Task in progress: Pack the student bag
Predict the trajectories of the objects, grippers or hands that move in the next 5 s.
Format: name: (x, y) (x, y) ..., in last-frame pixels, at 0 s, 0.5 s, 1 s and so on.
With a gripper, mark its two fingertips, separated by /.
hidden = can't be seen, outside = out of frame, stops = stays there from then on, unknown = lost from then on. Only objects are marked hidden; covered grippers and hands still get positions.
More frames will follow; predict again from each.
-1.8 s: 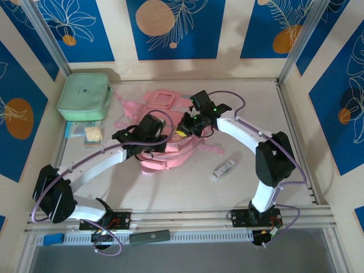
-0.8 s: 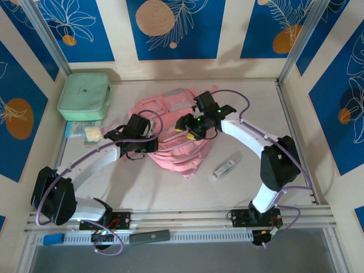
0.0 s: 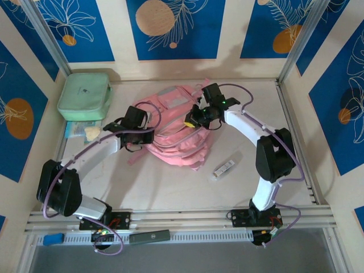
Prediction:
pink backpack: (172, 125) (170, 123) (169, 122) (168, 122) (168, 122) (168, 122) (168, 121) (167, 121) stops
small clear bottle: (223, 169) (223, 169) (223, 170) (224, 170) (224, 170) (227, 168) (228, 163) (227, 156) (225, 149) (224, 149) (222, 149)
robot's left gripper: (150, 137)/(151, 137) (145, 140)/(151, 140) (165, 155)/(173, 156) (174, 159)/(182, 160) (171, 158)/(181, 159) (170, 159)/(180, 160) (164, 139)/(175, 144) (170, 128)/(181, 139) (166, 124)/(176, 134) (161, 122)/(174, 134) (157, 117)/(171, 131)
robot's right gripper: (187, 123)/(187, 123) (190, 113)/(198, 118) (214, 143)/(233, 151) (215, 171)/(235, 180) (215, 170)/(228, 177) (220, 172)/(229, 177) (219, 157)/(227, 161) (216, 151)/(222, 155) (216, 150)/(222, 154) (214, 148)/(221, 152) (213, 147)/(220, 151)

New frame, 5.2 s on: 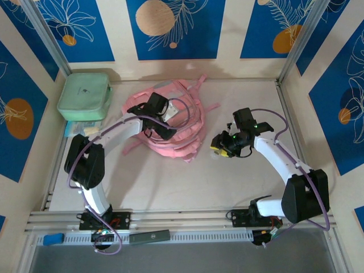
pink backpack: (166, 118) (166, 117) (165, 116) (170, 120) (173, 122) stops
small clear bottle: (221, 149) (220, 148) (219, 146) (206, 135) (195, 125) hidden hidden hidden hidden hidden hidden
robot's left gripper: (157, 117)/(170, 131) (159, 117)/(166, 124) (163, 115)/(163, 115) (171, 116)/(172, 116) (174, 115)/(174, 115) (175, 115)/(175, 116) (163, 124)/(175, 125) (138, 137)/(149, 130) (142, 134)/(149, 128) (145, 134)/(149, 129) (145, 138)/(149, 134)
robot's right gripper: (213, 148)/(220, 152) (213, 147)/(219, 152) (212, 146)/(218, 150) (197, 136)/(203, 139) (183, 117)/(193, 124) (186, 118)/(191, 122) (197, 120)/(204, 123) (173, 145)/(186, 143) (162, 140)/(173, 139) (161, 140)/(172, 142) (160, 138)/(171, 141)

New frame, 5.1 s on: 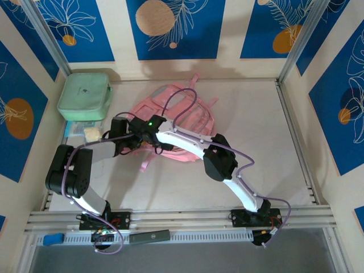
pink backpack: (173, 123) (173, 123) (172, 122) (172, 122) (172, 122) (172, 122) (172, 122) (175, 123) (178, 124) (181, 125) (181, 126)
robot's left gripper: (146, 139)/(149, 135) (144, 139)/(147, 135) (142, 139)/(146, 135) (143, 140)/(147, 135) (143, 140)/(147, 135) (143, 140)/(148, 135) (146, 141)/(150, 136) (149, 141)/(154, 136) (152, 137)/(156, 132) (153, 128)/(157, 123) (169, 137)/(172, 131)
robot's right gripper: (162, 138)/(172, 142) (171, 142)/(181, 144) (165, 137)/(176, 142) (166, 140)/(179, 145) (171, 141)/(181, 144) (166, 144)/(173, 143) (169, 146)/(174, 145) (169, 143)/(170, 142) (173, 145)/(174, 145) (182, 148)/(182, 148) (182, 150)/(182, 150)

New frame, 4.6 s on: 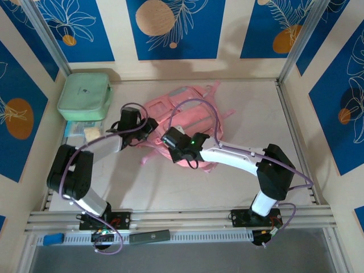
pink backpack: (182, 125) (181, 126) (180, 126) (179, 128) (180, 129) (179, 129) (178, 127) (176, 125) stops
robot's left gripper: (153, 130)/(157, 125) (169, 141)/(172, 135) (170, 137)/(171, 137) (156, 128)/(157, 128) (159, 138)/(164, 131) (167, 138)/(168, 137) (153, 129)/(153, 129) (152, 128)/(152, 128) (134, 128)/(148, 121) (95, 144)/(116, 142) (109, 133)/(129, 135)
robot's right gripper: (180, 149)/(180, 149) (182, 149)/(182, 149) (183, 149)/(183, 149) (189, 145)/(189, 145) (184, 145)/(184, 144) (185, 144)/(185, 144) (196, 140)/(196, 140) (201, 131)/(201, 131) (209, 118)/(226, 118) (252, 135)/(271, 144) (229, 130)/(247, 130)

